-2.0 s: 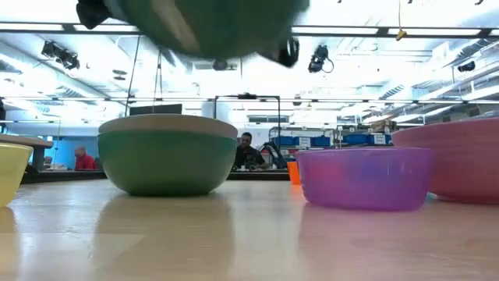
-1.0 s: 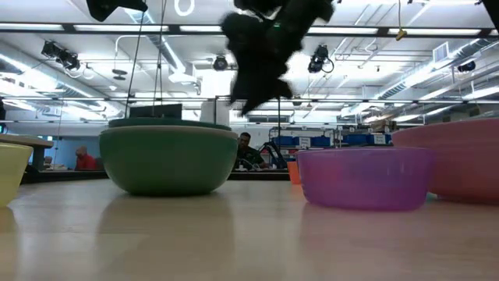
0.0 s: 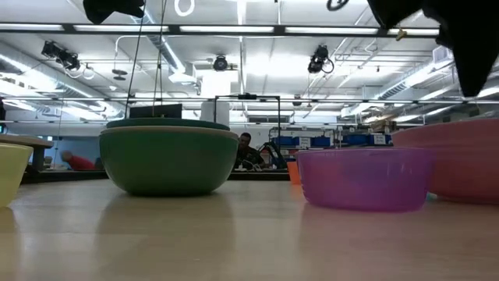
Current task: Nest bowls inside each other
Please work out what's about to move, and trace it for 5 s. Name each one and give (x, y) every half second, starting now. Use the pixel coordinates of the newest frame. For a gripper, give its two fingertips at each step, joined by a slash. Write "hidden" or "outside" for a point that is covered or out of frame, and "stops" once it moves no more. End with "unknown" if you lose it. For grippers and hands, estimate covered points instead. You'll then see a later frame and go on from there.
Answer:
pink bowl: (480, 161) (480, 135) (459, 96) (319, 83) (185, 100) (170, 115) (174, 133) (175, 137) stops
robot's left gripper: (144, 15)/(144, 6) (144, 15)/(144, 6) (144, 16)/(145, 7) (145, 15)/(145, 6) (145, 15)/(145, 6) (145, 15)/(146, 6) (143, 31)/(144, 23) (38, 50)/(30, 34) outside outside outside
robot's right gripper: (477, 82)/(477, 92) (494, 168)/(494, 169) (497, 70)/(497, 71) (210, 33)/(210, 33) (192, 42)/(197, 54) (181, 35)/(190, 51) (188, 73)/(196, 84) (281, 22)/(285, 30) outside/(377, 1) outside outside

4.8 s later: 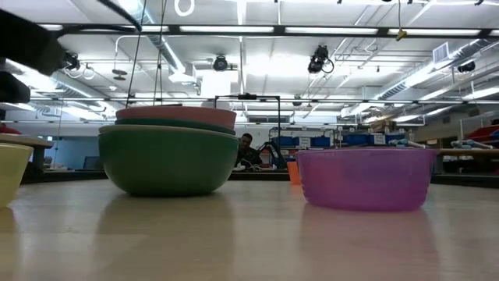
small yellow bowl: (0, 175) hidden (131, 9) hidden hidden hidden hidden hidden hidden hidden hidden
small orange bowl: (313, 173) (313, 173) (313, 173) (313, 173) (313, 173) (313, 173) (313, 173) (295, 142) (265, 98) (205, 87) hidden
robot's left gripper: outside outside (121, 18)/(121, 18) (176, 80)/(176, 78) (184, 82)/(185, 74) outside outside outside outside outside outside
robot's right gripper: outside outside outside (344, 27)/(350, 32) (340, 39)/(346, 43) (300, 104)/(306, 105) (290, 157)/(296, 157) (295, 183)/(298, 183) (240, 74)/(240, 74) (169, 44)/(169, 45) (179, 35)/(190, 50)

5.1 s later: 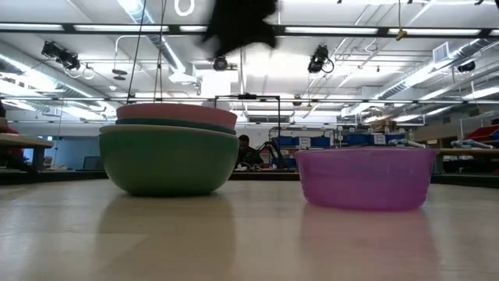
small turquoise bowl: hidden hidden hidden (395, 171) (218, 23) hidden hidden hidden hidden hidden hidden
translucent purple bowl: (365, 179) (365, 179) (365, 179) (365, 179) (365, 179) (365, 179) (365, 179) (365, 179) (365, 179) (348, 153) (306, 88)
robot's left gripper: outside (150, 8)/(150, 1) (148, 15)/(148, 8) (148, 15)/(148, 8) (158, 7)/outside outside outside (148, 11)/(148, 4) stops
robot's right gripper: (199, 39)/(208, 52) (379, 105)/(383, 102) (376, 153)/(382, 147) (385, 185)/(386, 183) outside (162, 48)/(164, 50) (155, 36)/(167, 52) (331, 72)/(335, 81) (374, 90)/(371, 110) (365, 193)/(363, 194) (304, 91)/(304, 91)

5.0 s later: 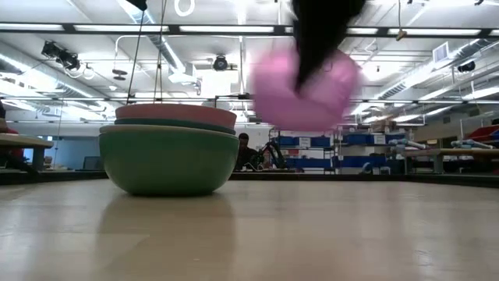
translucent purple bowl: (306, 88) (195, 52) (183, 92) (179, 99) (179, 100) (178, 110) (176, 120) stops
robot's left gripper: (146, 10)/(146, 3) (147, 8)/(147, 1) outside outside outside outside outside outside outside outside (113, 8)/outside
robot's right gripper: (304, 91)/(304, 91) (167, 27)/(167, 27) (160, 43)/(168, 57) (158, 76)/(168, 88) (144, 15)/(154, 29) (149, 86)/(157, 93) outside outside outside outside outside

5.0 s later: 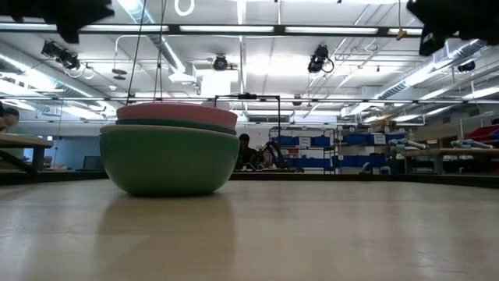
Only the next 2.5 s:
robot's left gripper: (113, 8)/outside (130, 74)/(130, 70) (129, 81)/(131, 78) stops
robot's right gripper: outside (400, 41)/(395, 46) (396, 70)/(392, 73) stops

